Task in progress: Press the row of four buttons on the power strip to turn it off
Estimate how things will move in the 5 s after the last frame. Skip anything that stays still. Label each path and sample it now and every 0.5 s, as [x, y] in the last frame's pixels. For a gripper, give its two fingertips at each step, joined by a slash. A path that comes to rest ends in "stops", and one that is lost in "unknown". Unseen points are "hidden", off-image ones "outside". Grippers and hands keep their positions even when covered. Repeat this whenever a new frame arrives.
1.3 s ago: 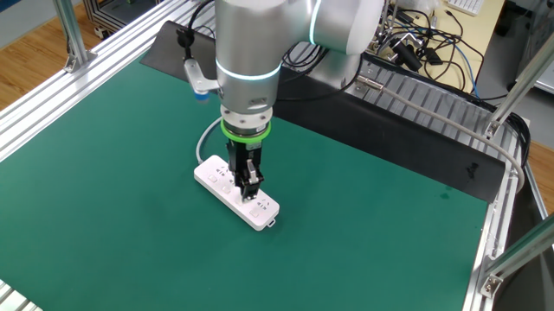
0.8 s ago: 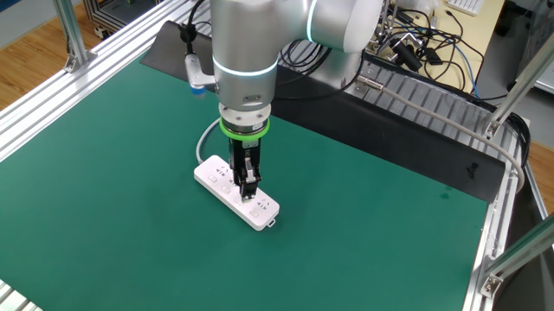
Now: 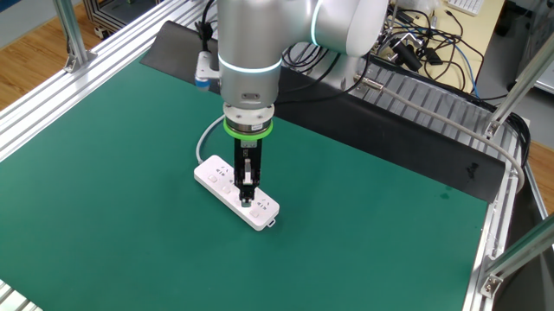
gripper: [245, 206]/[245, 193] [245, 215]/[246, 202] [242, 220]/[243, 206] [242, 219]/[242, 205] [241, 219]/[241, 205] [239, 216]/[239, 203] [238, 216]/[239, 203] [238, 217]/[238, 204] stops

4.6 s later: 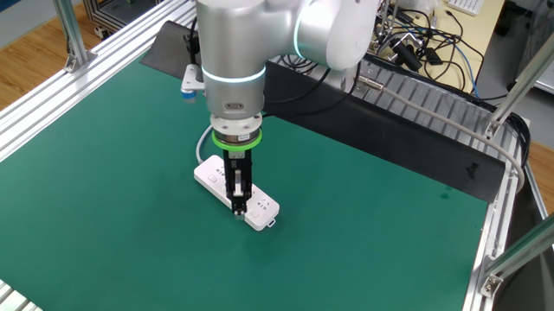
gripper: [239, 219]/[240, 206] [243, 219]/[243, 206] [248, 218]/[249, 205] [252, 221]/[253, 208] [254, 223]/[256, 209] [255, 225]/[256, 212] stops

